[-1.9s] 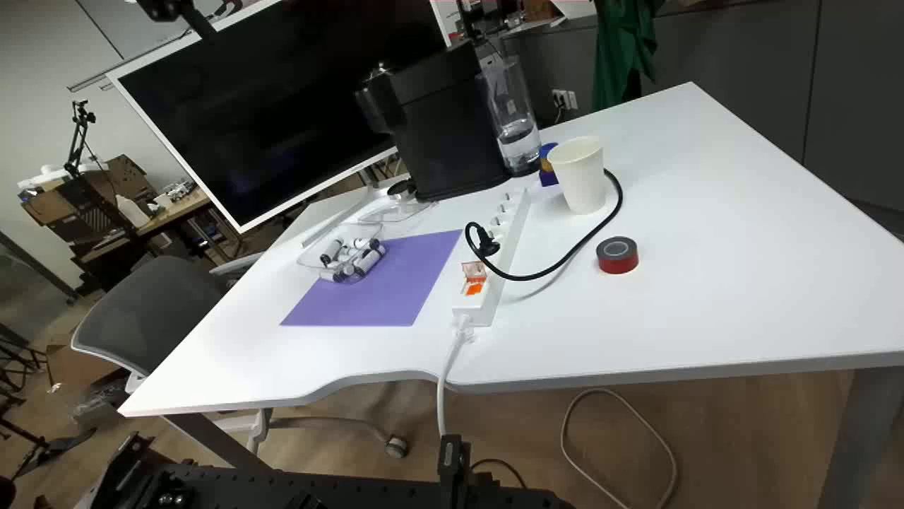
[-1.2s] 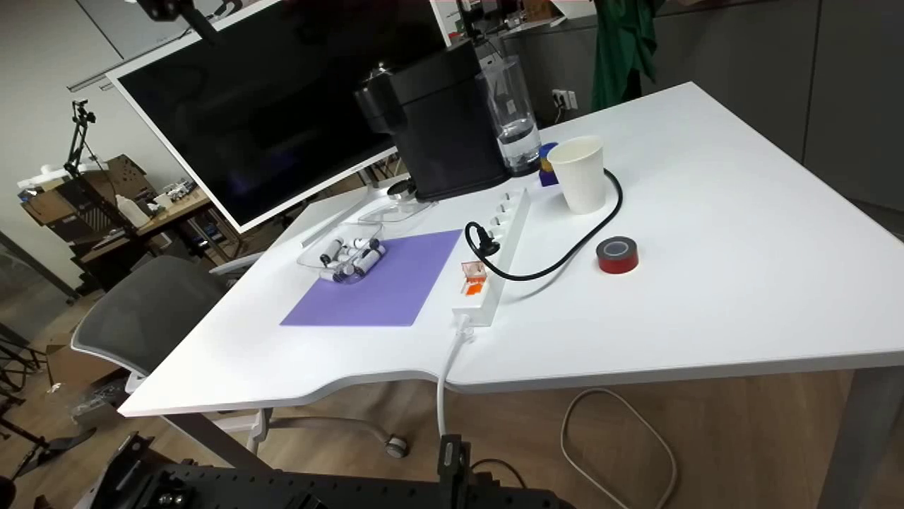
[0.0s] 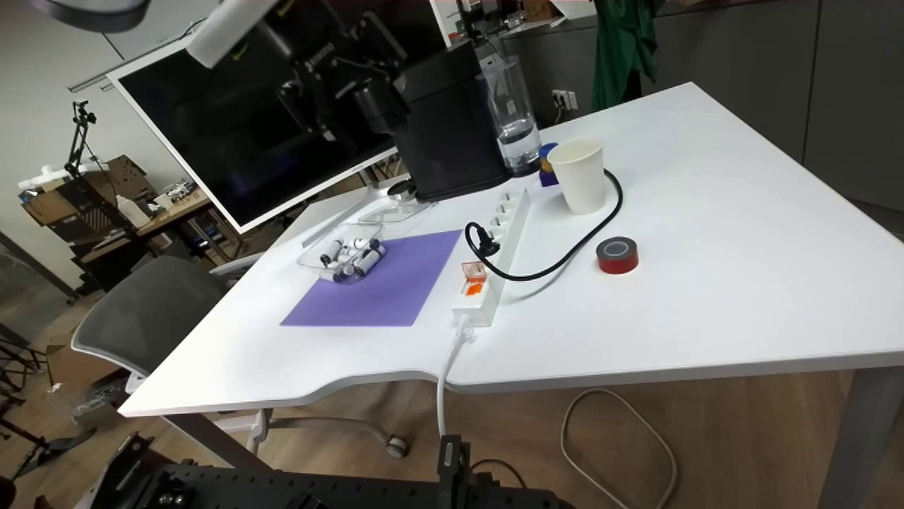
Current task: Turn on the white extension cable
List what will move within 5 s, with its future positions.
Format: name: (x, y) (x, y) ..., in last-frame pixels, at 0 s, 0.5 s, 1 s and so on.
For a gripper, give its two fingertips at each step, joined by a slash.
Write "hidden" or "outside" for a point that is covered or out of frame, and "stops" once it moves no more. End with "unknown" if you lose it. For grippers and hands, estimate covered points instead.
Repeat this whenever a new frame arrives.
gripper: (410, 110)/(358, 148) (459, 189)/(405, 215) (457, 198)/(407, 222) (445, 244)/(421, 254) (448, 270)/(448, 270) (461, 284)/(461, 284) (461, 285)/(461, 285) (465, 283)/(465, 284) (476, 288)/(475, 288) (480, 287)/(480, 288) (472, 286)/(471, 286)

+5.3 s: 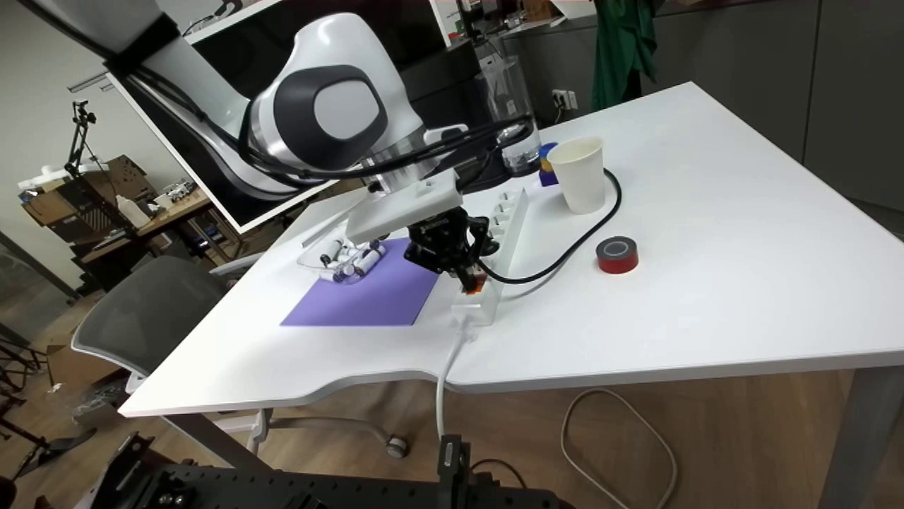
white power strip: (493, 253) (500, 252) (513, 252) (524, 252) (526, 252) (528, 255) (528, 255) (527, 255) (528, 256) (536, 255) (541, 255)
white paper cup: (579, 175) (579, 175) (579, 175) (579, 175) (582, 175) (585, 174) (585, 174) (585, 174) (586, 174) (607, 171) (615, 169)
black cord with plug: (549, 250) (557, 249) (572, 246) (581, 243) (582, 245) (583, 246) (583, 246) (579, 246) (577, 248) stops
gripper: (475, 286)/(474, 286) (480, 285)/(479, 285) (495, 286)/(494, 286) (502, 286)/(501, 286) (503, 287)/(502, 286) (504, 289)/(504, 289) (503, 288)/(502, 288) (500, 289)/(499, 289) (500, 290)/(500, 290) stops

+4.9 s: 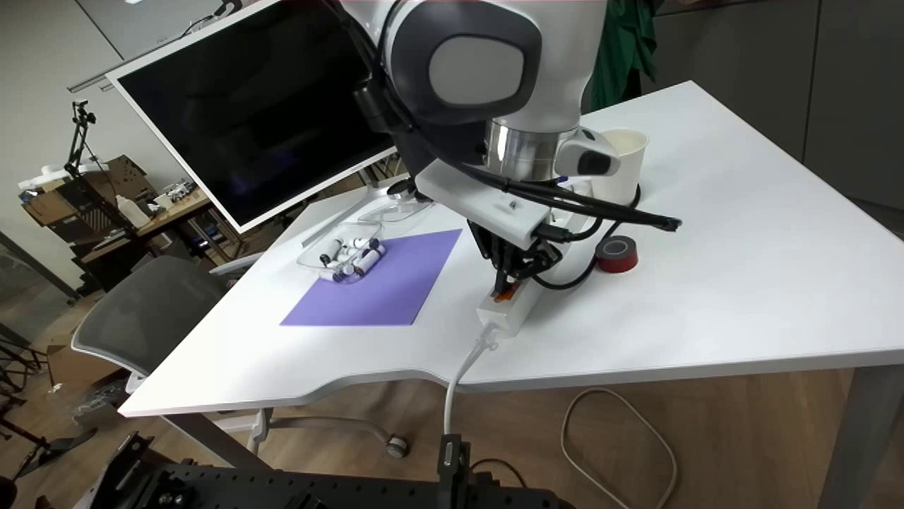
white power strip: (541, 255) (540, 257) (528, 264) (515, 272) stops
white paper cup: (616, 168) (608, 172) (597, 175) (591, 177) stops
black cord with plug: (581, 255) (578, 256) (566, 262) (558, 266) stops
gripper: (507, 293)/(507, 292) (506, 293)/(506, 292) (496, 304)/(495, 304) (486, 312)/(486, 312) (467, 315)/(466, 315) (467, 309)/(466, 309) (470, 307)/(470, 307) (493, 302)/(493, 302) (494, 304)/(493, 304) (490, 309)/(489, 309) (489, 311)/(489, 311)

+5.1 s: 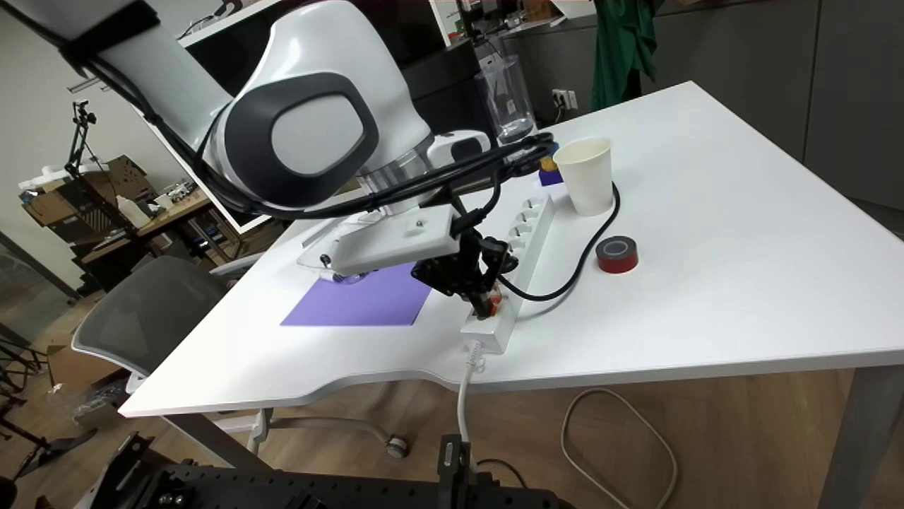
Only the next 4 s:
gripper: (490, 310)/(489, 311) (484, 306)/(484, 306) (486, 307)/(485, 307) (489, 309)/(489, 309) (494, 307)/(494, 307) (496, 308)/(496, 308) (498, 308)/(498, 308) (484, 296)/(484, 296) (430, 213)/(402, 225)

